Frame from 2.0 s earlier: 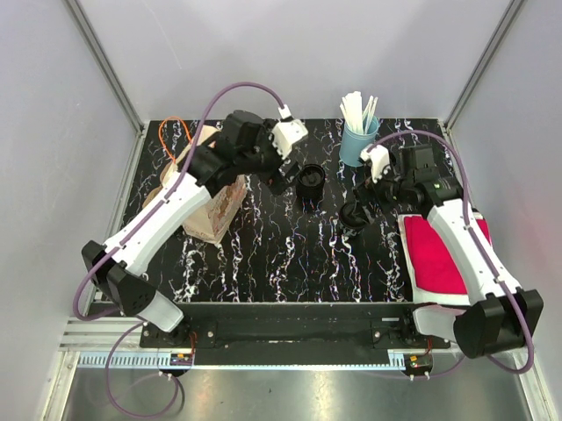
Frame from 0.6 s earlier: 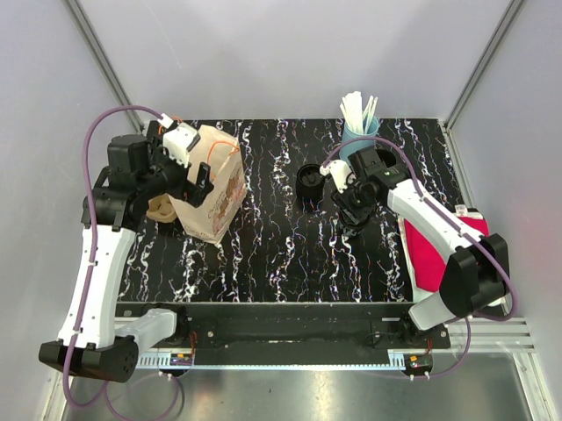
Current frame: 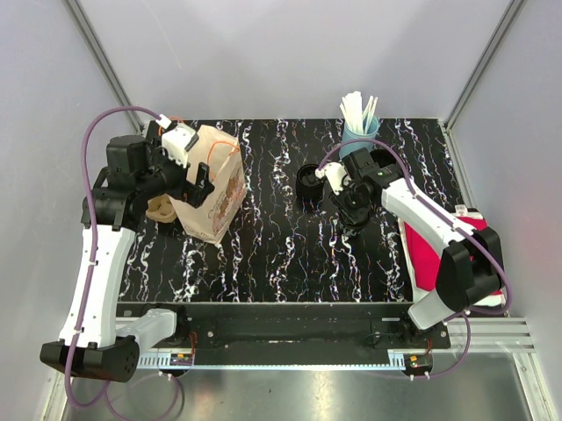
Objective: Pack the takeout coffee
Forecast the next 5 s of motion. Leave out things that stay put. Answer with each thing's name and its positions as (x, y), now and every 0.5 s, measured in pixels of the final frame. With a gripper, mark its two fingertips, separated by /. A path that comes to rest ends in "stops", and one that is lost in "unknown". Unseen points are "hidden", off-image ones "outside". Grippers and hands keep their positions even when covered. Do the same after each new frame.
paper bag with orange handles: (208, 185) (208, 185) (208, 185) (208, 185) (208, 185) (213, 186) (244, 191) (276, 208) (285, 213) stops
black lidded coffee cup: (353, 218) (353, 218) (355, 217) (356, 179) (355, 153) (354, 137) (352, 122) (346, 111) (336, 124) (324, 144) (313, 164)
robot's left gripper: (185, 169)/(213, 186) (187, 168)/(214, 186) (187, 169)/(215, 186) (190, 153)/(216, 173) (205, 163)/(227, 181) (227, 179)/(227, 179) (253, 192)/(253, 192) (284, 206)/(284, 206) (296, 183)/(310, 211) (258, 141)/(279, 171) (255, 140)/(276, 163)
robot's right gripper: (346, 220)/(350, 217) (348, 220)/(349, 219) (350, 218)/(350, 218) (352, 185)/(352, 185) (358, 155)/(358, 155) (358, 144)/(358, 144) (358, 125)/(358, 125) (352, 118)/(352, 118) (340, 128)/(340, 128) (331, 145)/(331, 145) (317, 164)/(317, 164)

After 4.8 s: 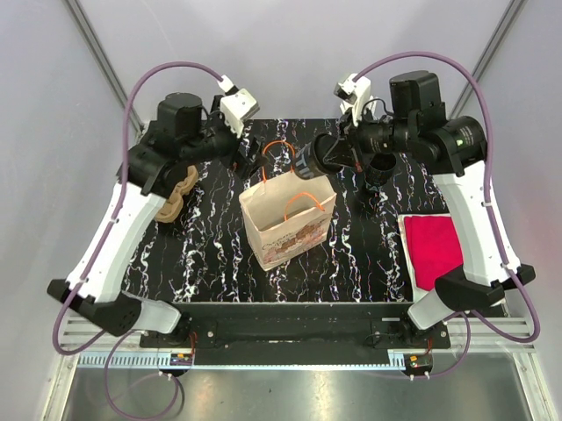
black lidded coffee cup: (316, 157) (311, 171) (305, 184) (303, 195) (304, 198) stops
robot's left gripper: (245, 133)/(269, 158) (264, 145)/(281, 165) (275, 150)/(278, 153) (275, 153)/(275, 153) (272, 152)/(272, 152) stops
robot's right gripper: (325, 158)/(325, 158) (307, 170)/(307, 170) (299, 184)/(299, 184) (302, 197)/(302, 197) (303, 200)/(303, 200) (304, 203)/(304, 203) (306, 207)/(306, 207) (305, 212)/(305, 212) stops

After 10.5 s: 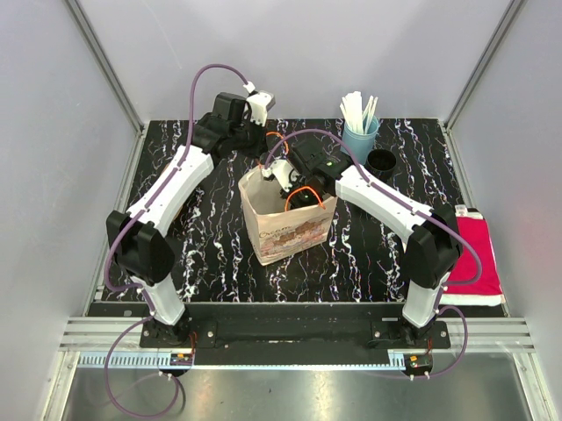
robot's left gripper: (267, 149)/(267, 149) (267, 149)/(267, 149) (268, 149)/(268, 149) (268, 149)/(268, 149) (268, 149)/(268, 149) (268, 149)/(268, 149) (269, 150)/(269, 150) (270, 150)/(270, 150) (270, 150)/(271, 151) (266, 148)/(275, 153) (260, 143)/(284, 157)
robot's right gripper: (301, 216)/(301, 216) (301, 215)/(301, 215) (302, 218)/(302, 218) (301, 218)/(301, 218) (300, 219)/(300, 219) (300, 221)/(301, 218) (300, 223)/(305, 214) (296, 219)/(307, 200) (292, 213)/(305, 188) (294, 204)/(306, 175) (308, 172)/(328, 142)

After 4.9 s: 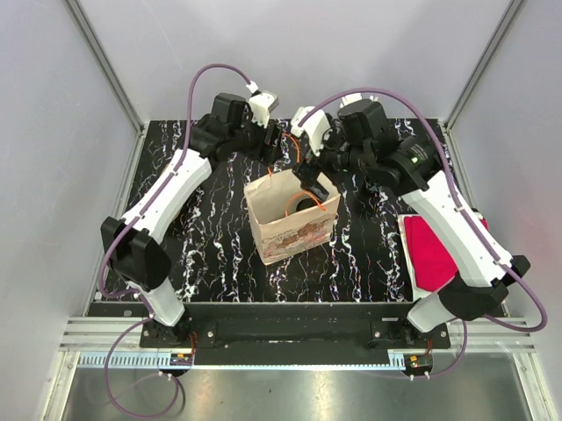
robot's left gripper: (262, 144)/(282, 155) (265, 143)/(288, 159) (275, 147)/(285, 157) (293, 148)/(294, 149) (304, 145)/(304, 145) (298, 139)/(312, 156) (287, 138)/(305, 162) (273, 141)/(291, 169) (260, 139)/(279, 168) (259, 140)/(279, 168) (253, 139)/(274, 165)
robot's right gripper: (303, 184)/(320, 153) (361, 114)/(393, 96) (397, 109)/(414, 105) (384, 109)/(398, 106) (375, 108)/(387, 106) (373, 105)/(382, 104) (372, 105)/(380, 104) (372, 106)/(379, 105) (373, 103)/(377, 102) (374, 105)/(374, 105) (380, 102)/(380, 102)

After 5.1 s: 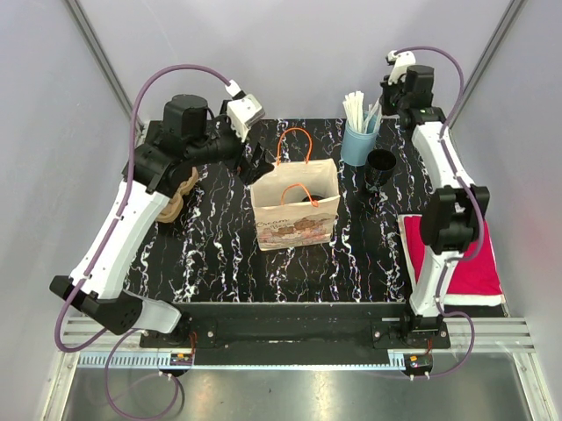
white wrapped straw: (376, 120) (385, 111) (351, 119) (320, 136) (299, 175) hidden hidden hidden hidden hidden hidden
robot's left gripper: (252, 138)/(273, 165) (227, 132)/(252, 152) (194, 152)/(220, 163) (179, 174)/(203, 181) (178, 176)/(203, 185) (179, 178)/(202, 186) (178, 180)/(201, 187) (177, 180)/(200, 187) (178, 180)/(201, 187) (180, 180)/(202, 187) (177, 176)/(200, 184)
robot's right gripper: (381, 100)/(381, 100) (393, 80)/(393, 80) (380, 71)/(380, 71) (313, 112)/(313, 112) (274, 152)/(274, 152) (253, 168)/(253, 168) (251, 190)/(251, 190) (255, 190)/(256, 186) (252, 184)/(258, 159) (261, 170)/(274, 134) (334, 116)/(365, 89)

